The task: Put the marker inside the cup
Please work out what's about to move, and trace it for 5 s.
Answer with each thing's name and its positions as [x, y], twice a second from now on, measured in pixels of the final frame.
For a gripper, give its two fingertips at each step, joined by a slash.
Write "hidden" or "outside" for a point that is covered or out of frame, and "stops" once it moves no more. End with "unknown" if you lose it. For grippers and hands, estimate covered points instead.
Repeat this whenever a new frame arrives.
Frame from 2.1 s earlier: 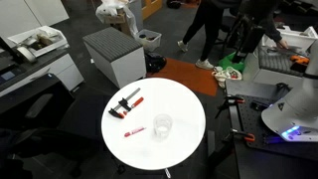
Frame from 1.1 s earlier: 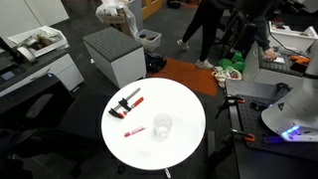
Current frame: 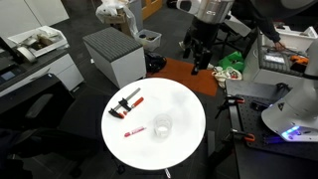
gripper: [184, 58]/[192, 73] [177, 71]/[186, 87] [168, 81]/[178, 99] [159, 104]/[167, 123] [150, 108]/[156, 126] [145, 104]/[149, 122] [147, 113]/[151, 129] [148, 114]/[152, 130] [149, 110]/[153, 125] [144, 111]/[150, 126] [136, 116]/[143, 130]

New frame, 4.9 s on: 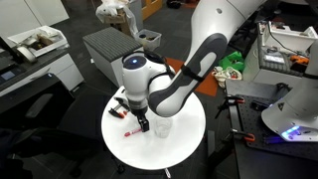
red marker: [135, 131] [135, 131] [135, 131] [135, 131] [135, 131] [135, 131] [135, 130] [133, 129] [132, 125] [132, 121] [134, 116]
gripper: [137, 116]/[144, 130] [133, 121]/[139, 135] [132, 123]/[138, 137] [131, 124]/[137, 137] [131, 124]/[136, 136] [132, 127]/[135, 135] [132, 129]/[134, 132] [131, 129]/[132, 131] [129, 125]/[130, 128] [129, 121]/[130, 124] [131, 116]/[132, 119]

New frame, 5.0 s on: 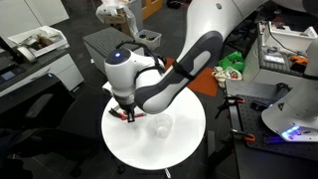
red marker: [134, 116] [141, 110] [150, 107] [161, 106] [172, 105] hidden hidden hidden hidden hidden hidden
gripper: [131, 116]/[132, 119] [137, 109]/[138, 113] [146, 106]/[147, 110] [156, 105]/[157, 109] [168, 105]/[169, 109] [173, 103]/[175, 107] [170, 106]/[172, 109] [167, 113]/[169, 116] [169, 116]/[171, 120] [167, 117]/[169, 120] [165, 117]/[167, 120]

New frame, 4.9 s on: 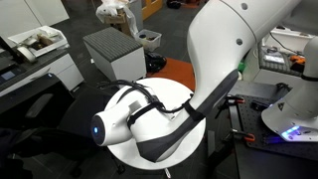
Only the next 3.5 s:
gripper: [165, 117]/[168, 120] [163, 118]/[166, 121] [160, 115]/[167, 124] [156, 112]/[167, 126] [152, 105]/[162, 121] [145, 100]/[149, 117] [139, 93]/[138, 111] [138, 91]/[133, 107]

